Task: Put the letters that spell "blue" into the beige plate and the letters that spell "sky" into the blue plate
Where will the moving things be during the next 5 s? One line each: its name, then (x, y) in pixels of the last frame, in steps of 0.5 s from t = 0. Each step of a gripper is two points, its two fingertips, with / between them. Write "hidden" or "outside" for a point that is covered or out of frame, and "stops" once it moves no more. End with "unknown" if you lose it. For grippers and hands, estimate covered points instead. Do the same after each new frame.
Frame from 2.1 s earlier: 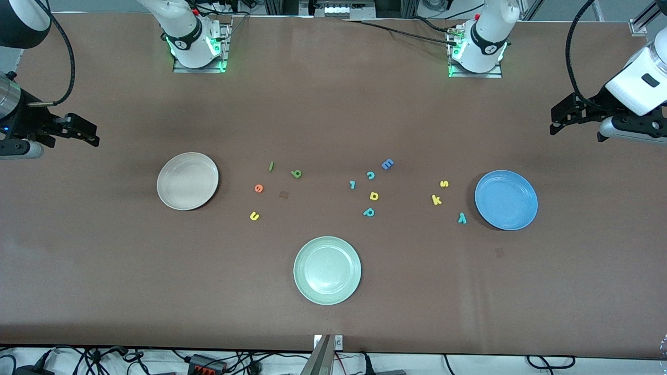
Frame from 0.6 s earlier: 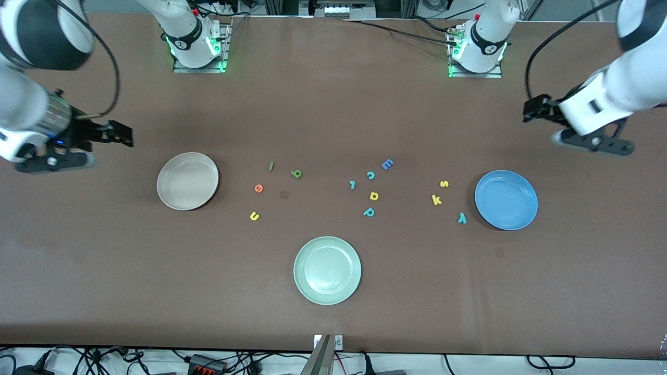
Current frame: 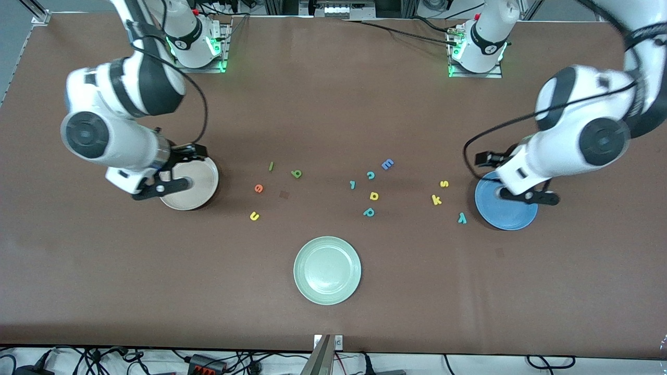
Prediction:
robot's left gripper: (480, 163)/(514, 167) (438, 194)/(466, 193) (418, 195)/(444, 193) (420, 197)/(446, 195) (425, 199)/(447, 199) (429, 201)/(441, 201) (436, 204)/(443, 204) (488, 202)/(496, 202) (498, 203)/(505, 203) (483, 204)/(507, 207) (450, 208)/(479, 211)
robot's right gripper: (170, 165)/(202, 158) (230, 167)/(260, 160) (276, 167)/(301, 156) (290, 171)/(310, 161) (291, 173)/(309, 164) (292, 175)/(307, 168) (292, 176)/(307, 169) (294, 177)/(301, 174) (237, 188)/(245, 187) (192, 174)/(200, 174) (179, 175)/(198, 176)

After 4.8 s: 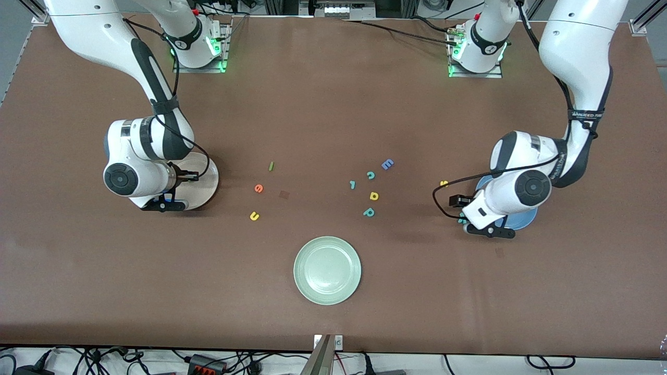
robot's left gripper: (454, 205)/(482, 208) (449, 215)/(475, 220) (453, 215)/(468, 218) (454, 215)/(467, 218) (456, 220)/(468, 222) (457, 221)/(466, 222) (460, 223)/(467, 225) (486, 203)/(494, 204) (495, 186)/(502, 187) (489, 181)/(511, 185) (450, 176)/(477, 181)
robot's right gripper: (182, 174)/(195, 174) (211, 171)/(239, 175) (246, 160)/(272, 166) (257, 160)/(278, 167) (264, 161)/(280, 167) (265, 161)/(278, 166) (267, 162)/(277, 166) (271, 164)/(273, 165) (236, 176)/(238, 177) (193, 171)/(195, 171) (194, 170)/(205, 172)

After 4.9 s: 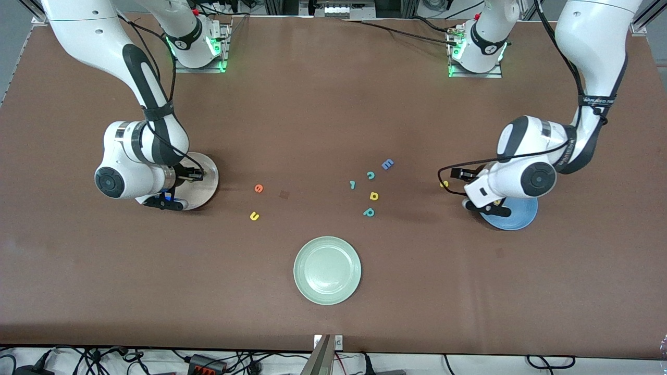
yellow letter s: (444, 183) hidden hidden hidden hidden hidden hidden hidden hidden (517, 205) (517, 205)
robot's left gripper: (455, 175)/(482, 180) (435, 178)/(461, 183) (436, 181)/(459, 186) (438, 184)/(451, 186) (441, 185)/(449, 186) (459, 187)/(467, 188) (504, 197)/(513, 199) (512, 203)/(526, 206) (507, 201)/(537, 209) (536, 186)/(574, 194) (569, 160)/(612, 164)
robot's right gripper: (196, 169)/(204, 170) (189, 178)/(215, 179) (216, 177)/(244, 175) (230, 182)/(256, 188) (253, 180)/(276, 189) (256, 185)/(270, 190) (253, 191)/(260, 195) (202, 187)/(210, 190) (184, 186)/(192, 188) (182, 189)/(203, 197) (211, 208)/(235, 220)

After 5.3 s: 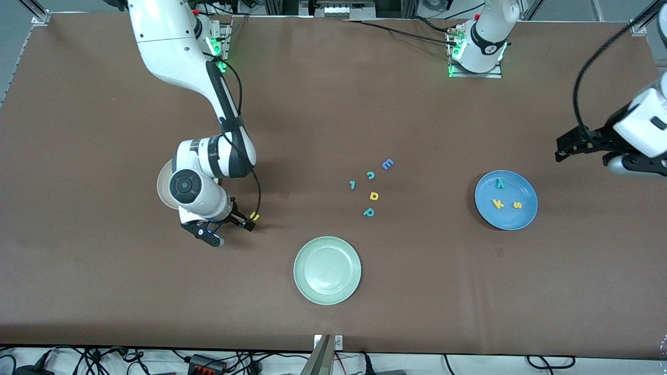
yellow letter u: (254, 216) hidden hidden hidden hidden hidden hidden hidden hidden (174, 182) (174, 182)
robot's left gripper: (558, 158)/(601, 162) (558, 143)/(601, 146) (554, 140)/(597, 144) (546, 141)/(590, 146) (548, 141)/(590, 146) (550, 141)/(593, 145) (553, 138)/(596, 141) stops
robot's right gripper: (227, 211)/(249, 225) (239, 212)/(260, 228) (247, 211)/(264, 225) (254, 214)/(265, 223) (255, 218)/(261, 222) (220, 205)/(227, 209) (189, 178)/(196, 181) (177, 174)/(183, 176) (167, 175)/(179, 179) (156, 181)/(183, 187) (145, 194)/(173, 199)

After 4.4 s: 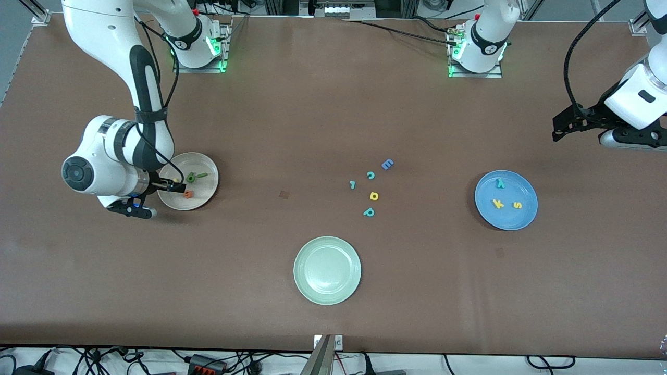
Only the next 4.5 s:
robot's right gripper: (159, 179)/(184, 185) (145, 190)/(173, 196) (142, 200)/(171, 204) (80, 189)/(116, 191) (23, 167)/(60, 172) (34, 157)/(73, 160) (46, 132)/(85, 135) (48, 131)/(87, 134) stops

